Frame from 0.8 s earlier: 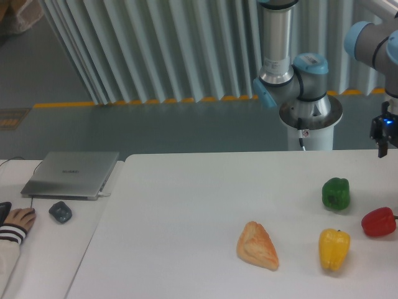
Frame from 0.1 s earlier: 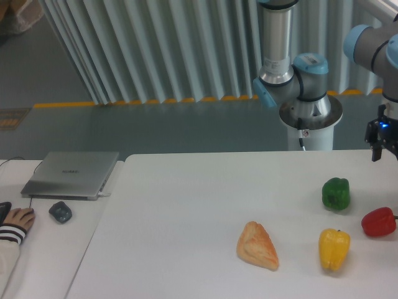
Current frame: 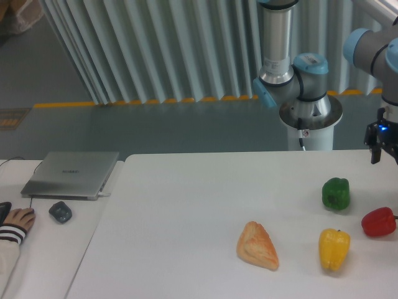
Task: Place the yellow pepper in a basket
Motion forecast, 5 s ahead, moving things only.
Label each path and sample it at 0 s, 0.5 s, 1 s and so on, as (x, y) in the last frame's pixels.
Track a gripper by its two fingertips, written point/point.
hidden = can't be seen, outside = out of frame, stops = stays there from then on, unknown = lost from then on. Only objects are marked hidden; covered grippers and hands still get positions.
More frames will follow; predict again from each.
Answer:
yellow bell pepper: (334, 249) (334, 249) (334, 249) (334, 249) (334, 249) (334, 249) (338, 244) (342, 239) (346, 234) (382, 218) hidden
gripper: outside/(372, 168) (387, 198)/(357, 179) (373, 203)/(338, 190) (355, 224)/(318, 215) (356, 240)/(319, 231) (355, 248)/(319, 238) (356, 255)/(321, 244) (353, 258)/(322, 248) (351, 242)/(342, 239) (380, 218)/(371, 212) outside

